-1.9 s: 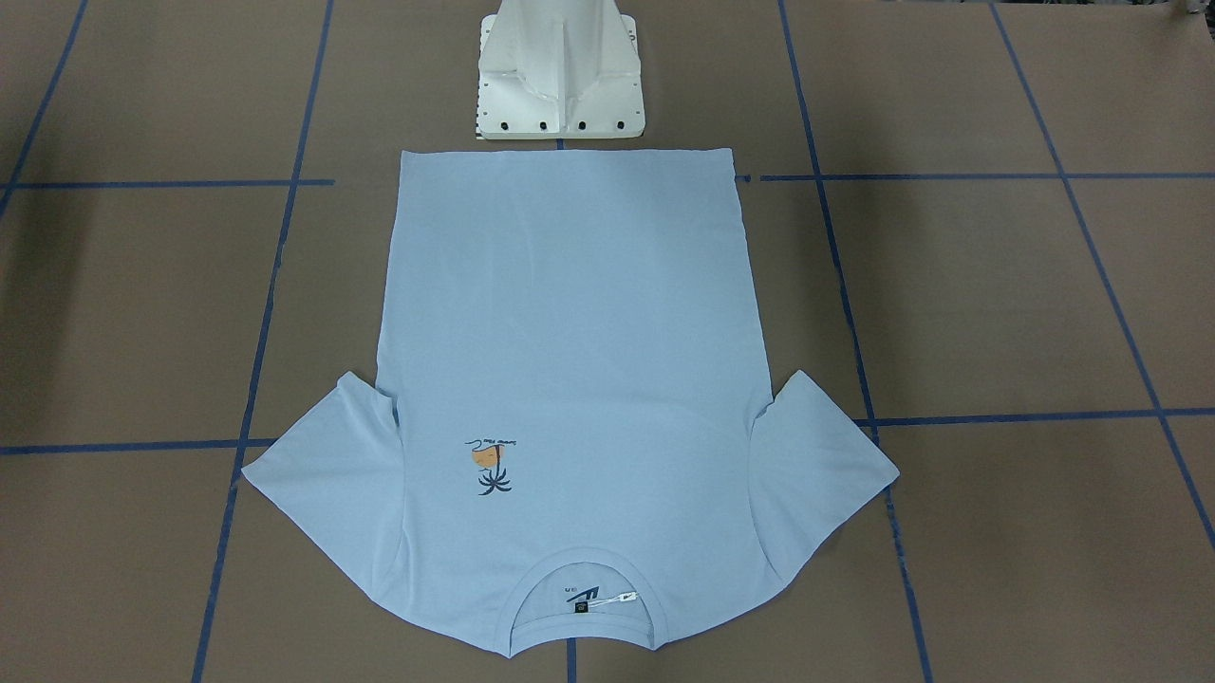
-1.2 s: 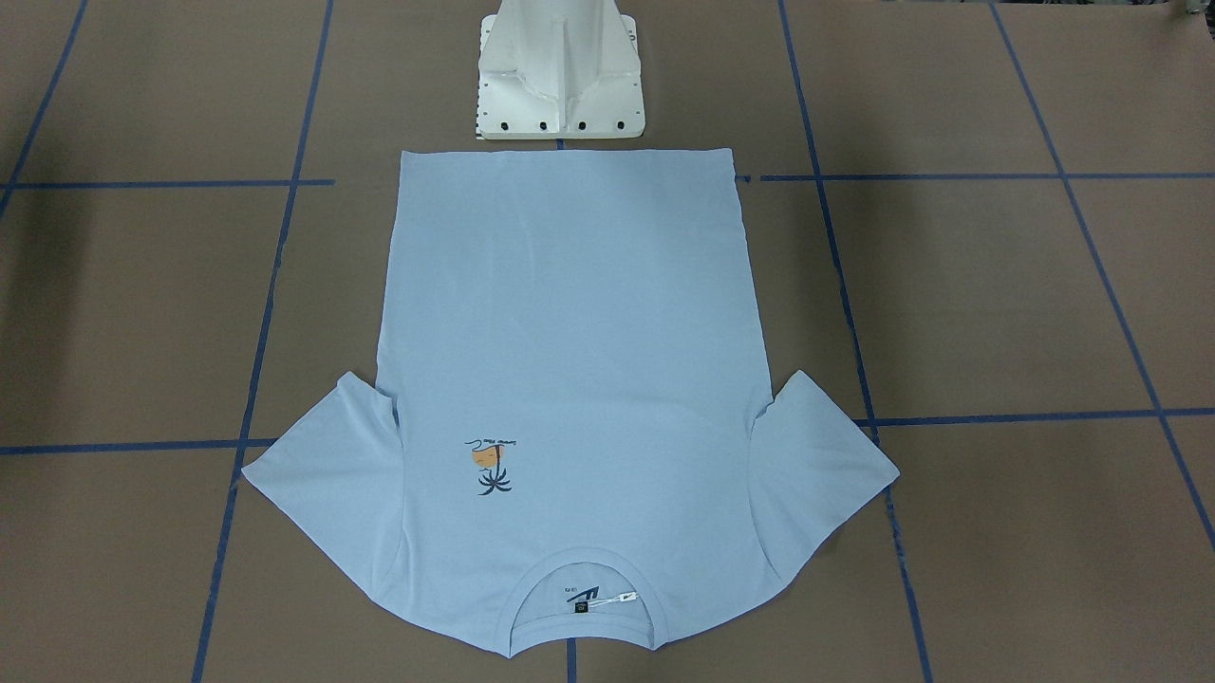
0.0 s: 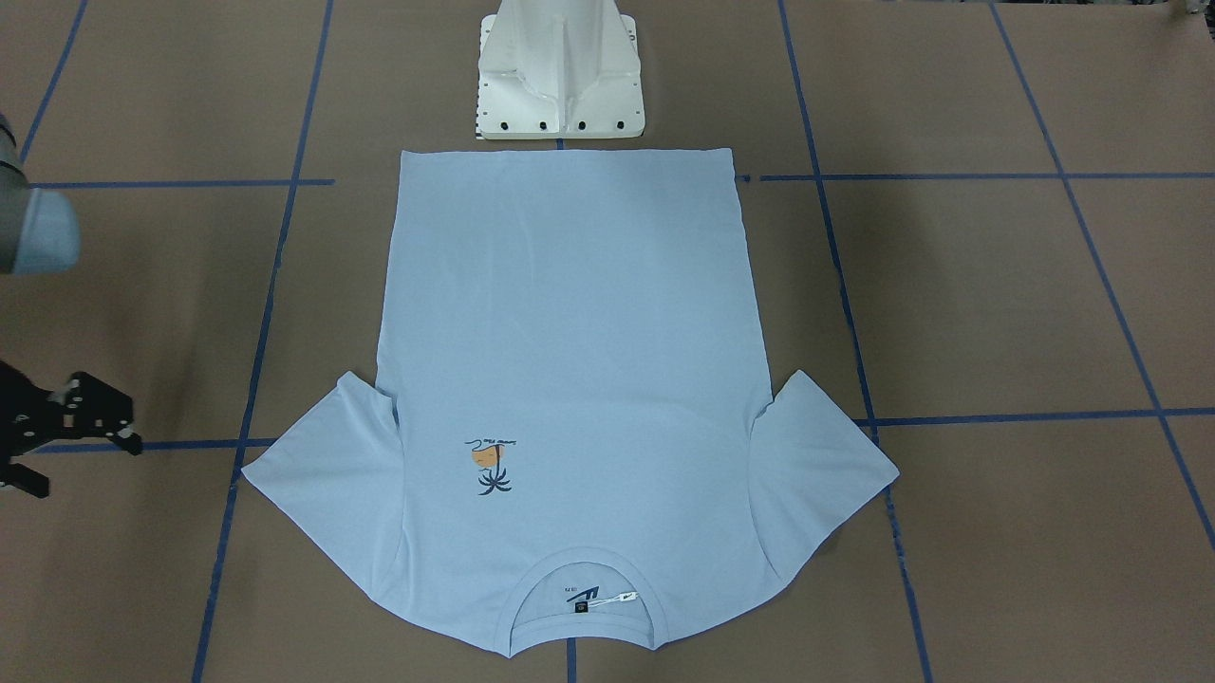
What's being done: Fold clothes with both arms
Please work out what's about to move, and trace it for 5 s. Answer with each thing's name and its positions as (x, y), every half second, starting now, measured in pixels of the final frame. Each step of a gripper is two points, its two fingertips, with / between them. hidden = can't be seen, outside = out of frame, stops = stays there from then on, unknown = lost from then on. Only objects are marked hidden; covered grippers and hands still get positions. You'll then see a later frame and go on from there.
robot's left gripper: outside outside outside outside outside outside outside outside outside outside (1112, 371)/(1046, 368)
robot's right gripper: (181, 454)/(98, 489) (273, 461)/(199, 486) (290, 464)/(226, 485) (287, 471)/(245, 485) (270, 479)/(269, 479) (302, 477)/(301, 477) (384, 446)/(383, 446) (483, 502)/(483, 502) (493, 523)/(476, 526) (532, 491)/(461, 505) (473, 419)/(396, 426)

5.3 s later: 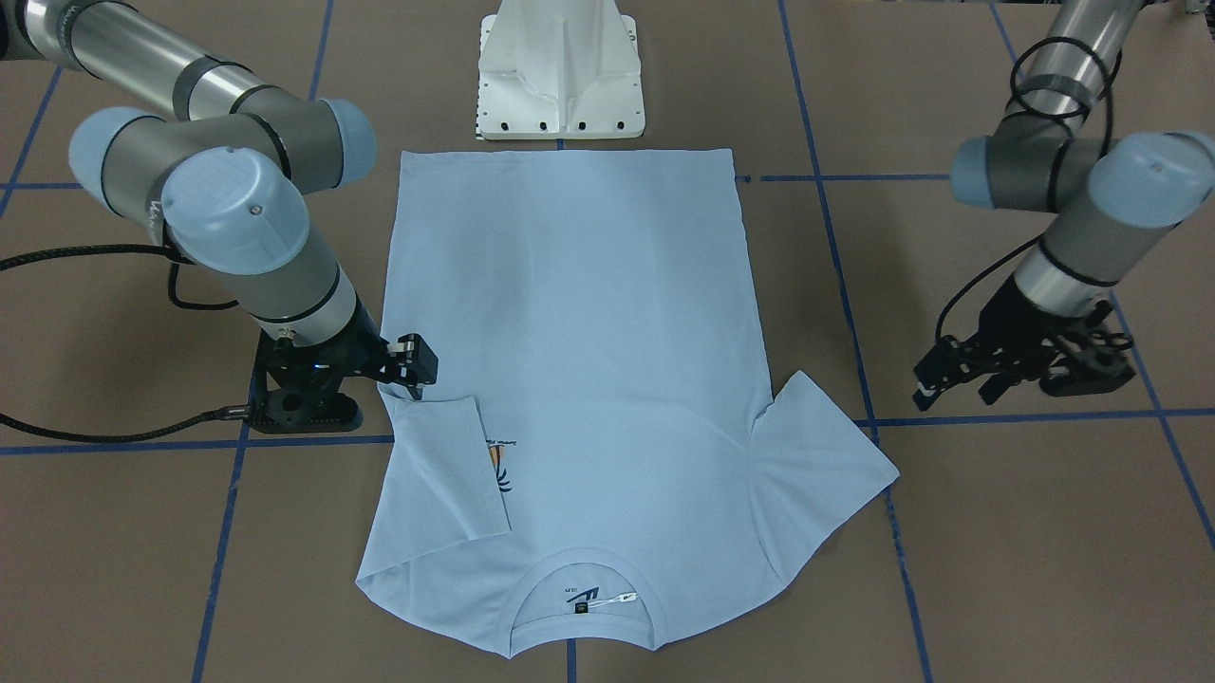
robot's left gripper: (976, 404)/(915, 409) (925, 453)/(865, 464) (918, 462)/(861, 472) (907, 466)/(860, 474) (886, 472)/(872, 475) (861, 470)/(860, 470) (735, 451)/(733, 452) (671, 508)/(670, 509) (676, 512)/(649, 519) (699, 485)/(634, 496) (762, 427)/(695, 431)
robot's right gripper: (412, 391)/(332, 393) (387, 370)/(307, 372) (389, 369)/(309, 371) (390, 369)/(309, 371) (388, 371)/(308, 372) (385, 371)/(306, 372) (388, 369)/(309, 369) (391, 367)/(313, 366) (392, 367)/(314, 366) (393, 366)/(315, 365) (400, 350)/(324, 350)

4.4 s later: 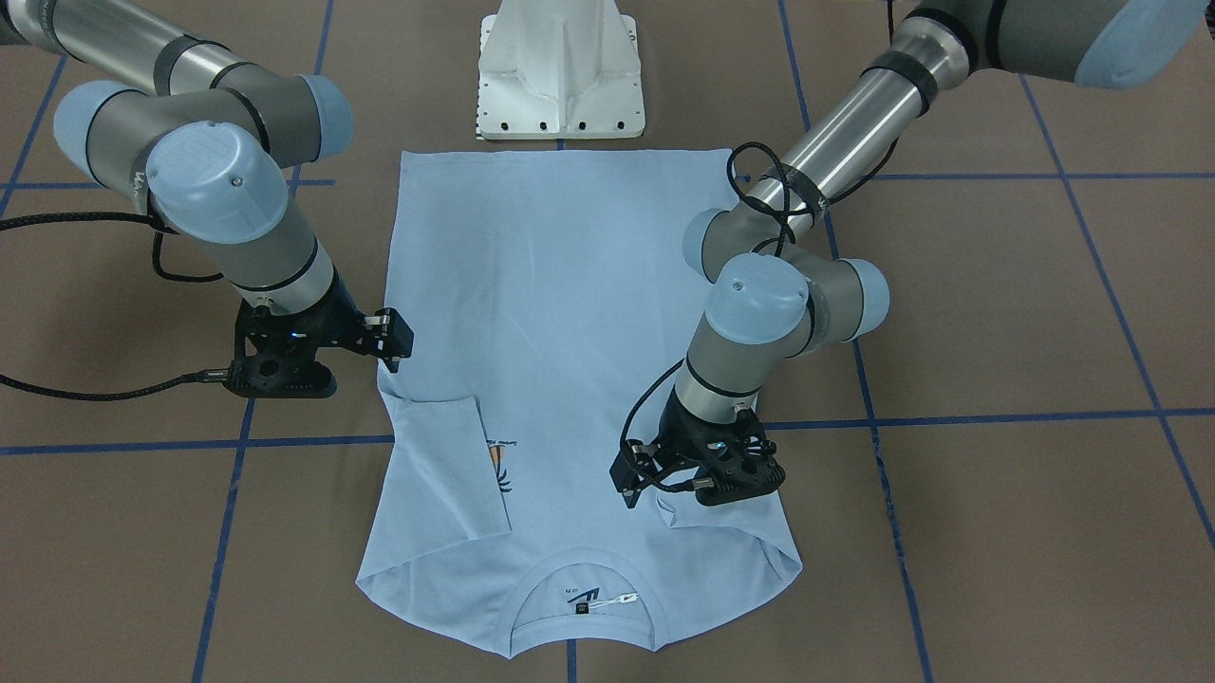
robot's left gripper: (693, 493)/(629, 506) (742, 444)/(676, 451) (830, 354)/(764, 353) (880, 293)/(814, 289) (883, 288)/(817, 284) (880, 285)/(814, 281) (880, 286)/(814, 282) (880, 287)/(815, 283) (879, 273)/(817, 274) (792, 197)/(742, 207) (746, 150)/(699, 164)
robot's right gripper: (392, 366)/(315, 365) (396, 358)/(319, 357) (412, 294)/(344, 294) (436, 204)/(376, 202) (440, 170)/(383, 168) (436, 174)/(380, 170) (429, 176)/(391, 173) (410, 177)/(409, 177) (411, 171)/(410, 171) stops

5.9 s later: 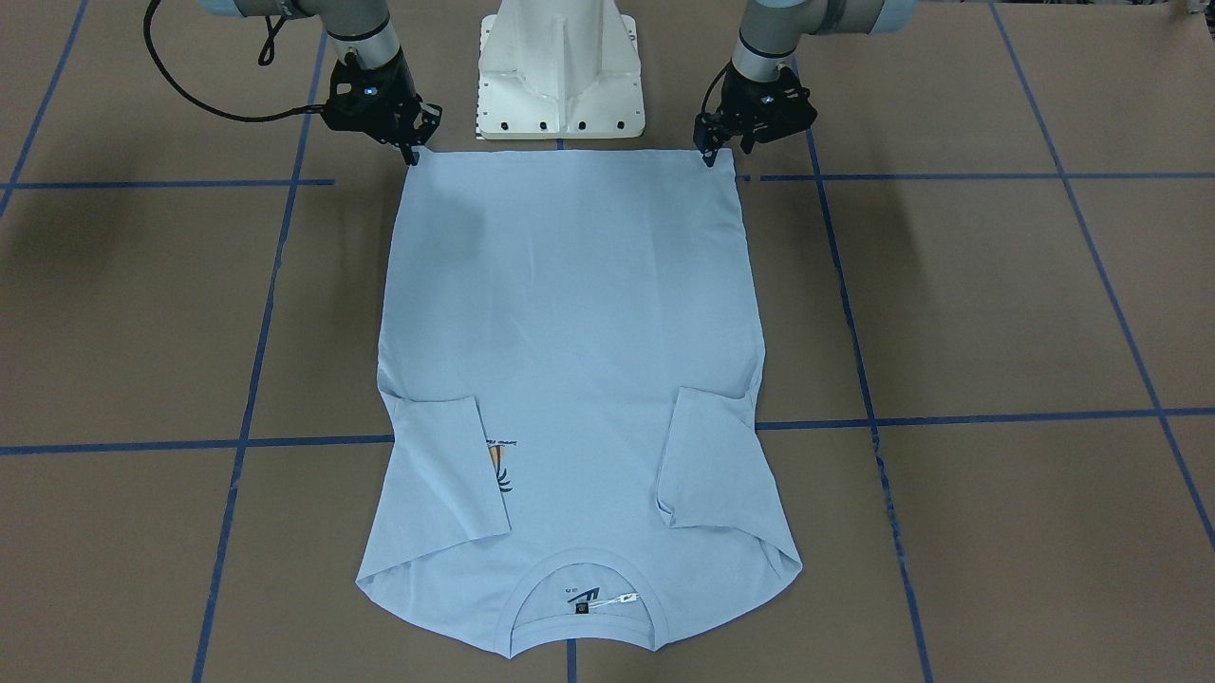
light blue T-shirt: (575, 400) (574, 393) (572, 385) (569, 369) (561, 327) (552, 286) (552, 299) (553, 324) (555, 344) (556, 365) (556, 369)
robot's left gripper: (743, 154)/(705, 166) (729, 160)/(716, 165) (719, 154)/(718, 154) (717, 105)/(716, 105) (710, 29)/(709, 29) (708, 35)/(707, 35) (722, 98)/(721, 98) (724, 151)/(723, 151) (761, 238)/(760, 238) (774, 331)/(773, 332) (783, 372)/(782, 372)
robot's right gripper: (415, 164)/(414, 164) (414, 163)/(414, 163) (410, 157)/(409, 157) (387, 110)/(386, 110) (361, 38)/(361, 38) (372, 80)/(372, 80) (369, 149)/(368, 149) (369, 198)/(369, 198) (365, 273)/(365, 273) (350, 380)/(349, 380) (344, 429)/(343, 429)

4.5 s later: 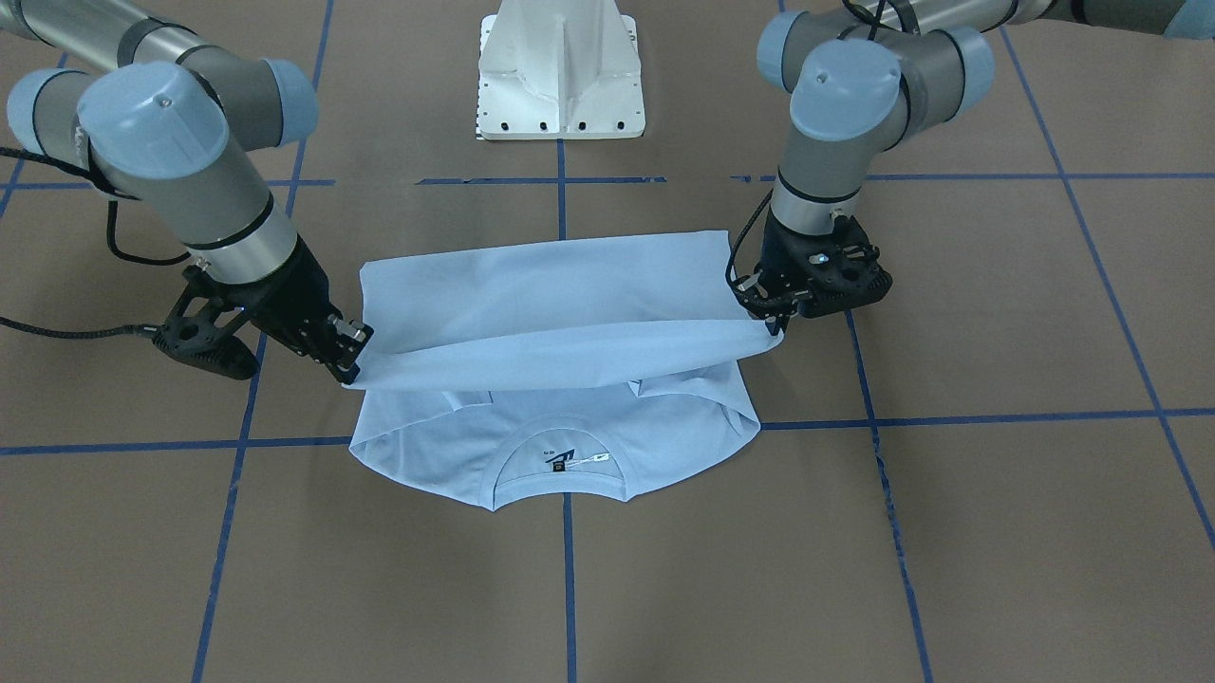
robot's left gripper: (775, 334)/(774, 334) (783, 373)/(782, 373) (767, 386)/(766, 386) (770, 393)/(769, 393) (781, 392)/(756, 399) (798, 382)/(732, 400) (792, 376)/(727, 396) (785, 371)/(720, 392) stops
robot's right gripper: (349, 383)/(349, 383) (344, 431)/(344, 430) (363, 428)/(363, 428) (369, 428)/(369, 428) (381, 436)/(360, 429) (406, 422)/(344, 404) (410, 321)/(348, 312) (405, 289)/(345, 281) (405, 287)/(349, 279) (395, 288)/(358, 282) (368, 279)/(367, 279)

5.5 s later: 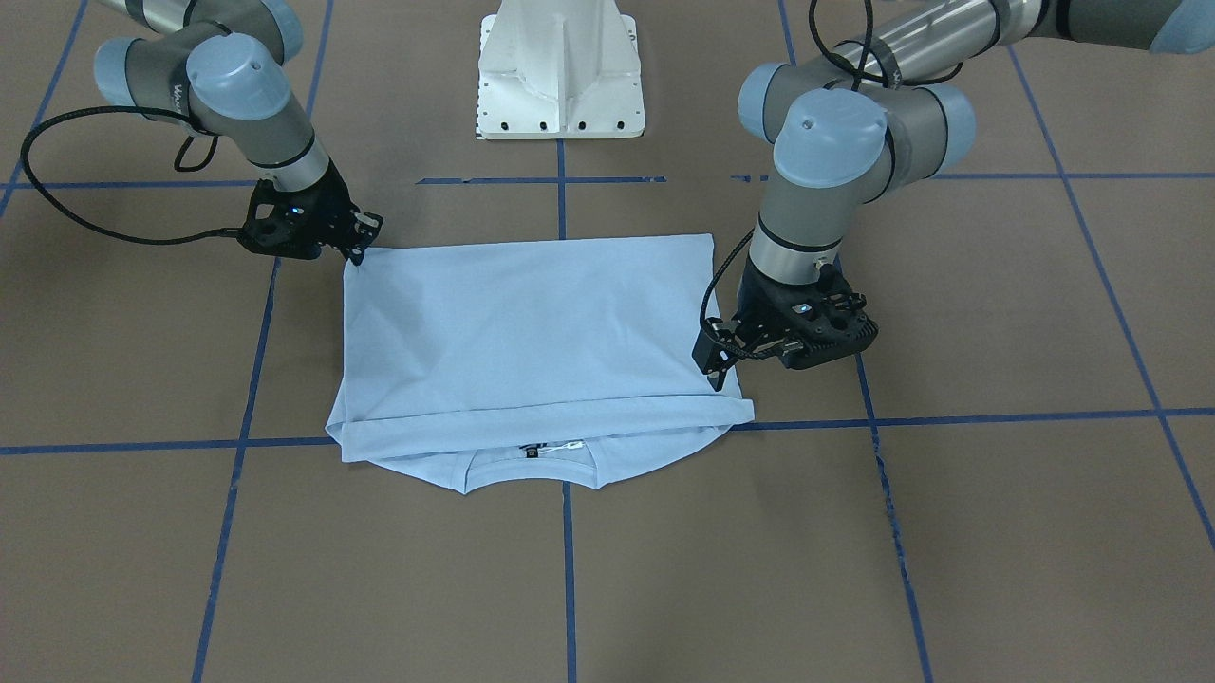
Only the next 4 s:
light blue T-shirt: (535, 359) (473, 276) (467, 268) (467, 268) (467, 268) (467, 268) (467, 268) (479, 276) (496, 288)
robot's left gripper: (783, 368)/(717, 388) (772, 362)/(708, 382) (743, 335)/(680, 351) (688, 252)/(638, 275) (674, 217)/(630, 244) (678, 220)/(641, 244) (672, 228)/(653, 241) (661, 235)/(661, 235) (693, 291)/(692, 292)
robot's right gripper: (347, 216)/(346, 216) (370, 109)/(367, 109) (392, 109)/(352, 104) (406, 155)/(350, 149) (409, 171)/(353, 166) (410, 174)/(354, 169) (412, 180)/(356, 175) stops

